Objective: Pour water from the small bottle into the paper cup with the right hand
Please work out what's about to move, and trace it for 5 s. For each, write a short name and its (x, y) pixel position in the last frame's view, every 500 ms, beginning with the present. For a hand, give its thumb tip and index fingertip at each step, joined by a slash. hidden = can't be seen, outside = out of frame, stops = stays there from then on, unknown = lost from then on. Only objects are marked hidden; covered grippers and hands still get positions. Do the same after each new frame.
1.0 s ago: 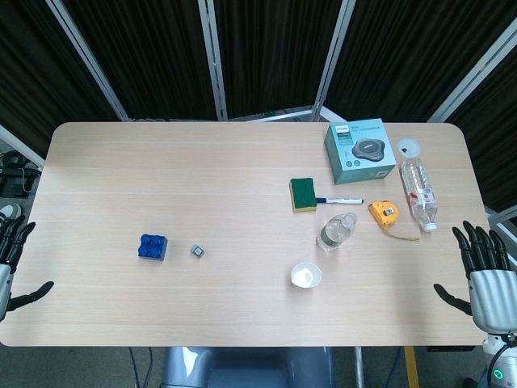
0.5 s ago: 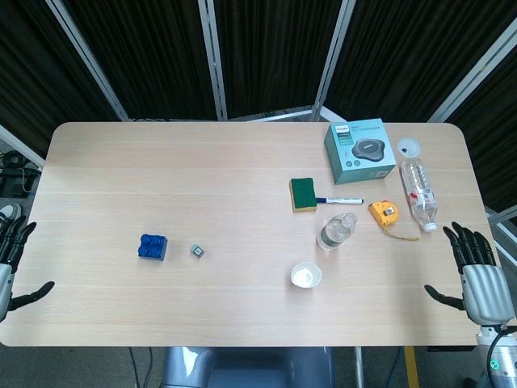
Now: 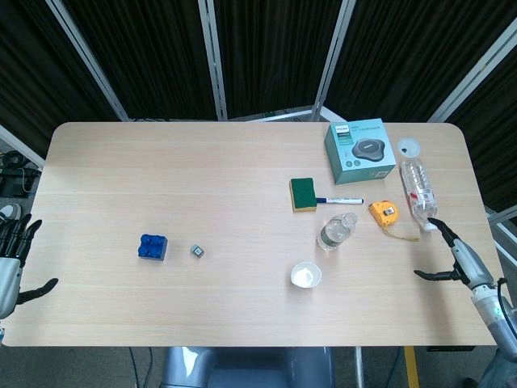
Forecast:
small clear bottle with green label: (336, 231) (336, 231) (336, 231) (336, 231) (336, 233) (345, 232) (362, 240) (363, 250) (359, 248) (355, 249) (354, 248)
right hand: (414, 272)/(428, 219) (372, 259)/(376, 208) (343, 251)/(346, 201) (329, 244)/(331, 205) (322, 238)/(325, 216) (330, 239)/(332, 222) (352, 253)/(346, 230) (358, 266)/(346, 241) (355, 266)/(339, 239) (351, 264)/(334, 239) (348, 264)/(332, 240)

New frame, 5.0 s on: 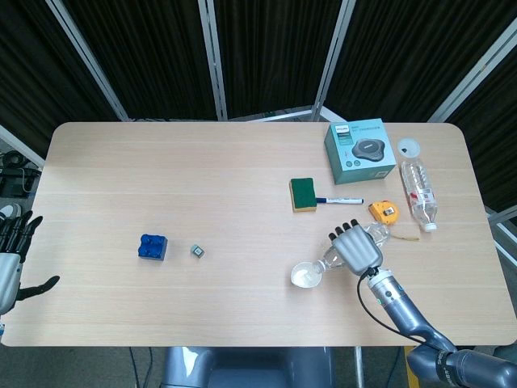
small clear bottle with green label: (354, 248) (355, 246) (356, 243) (356, 243) (357, 242) (353, 243) (345, 232) (339, 226) stops
right hand: (348, 264)/(332, 240) (348, 262)/(332, 239) (348, 261)/(332, 238) (347, 261)/(331, 238) (349, 260)/(333, 237) (345, 258)/(332, 233) (329, 242)/(331, 220) (323, 230)/(329, 213) (318, 229)/(326, 207) (323, 241)/(333, 198) (359, 256)/(368, 202)

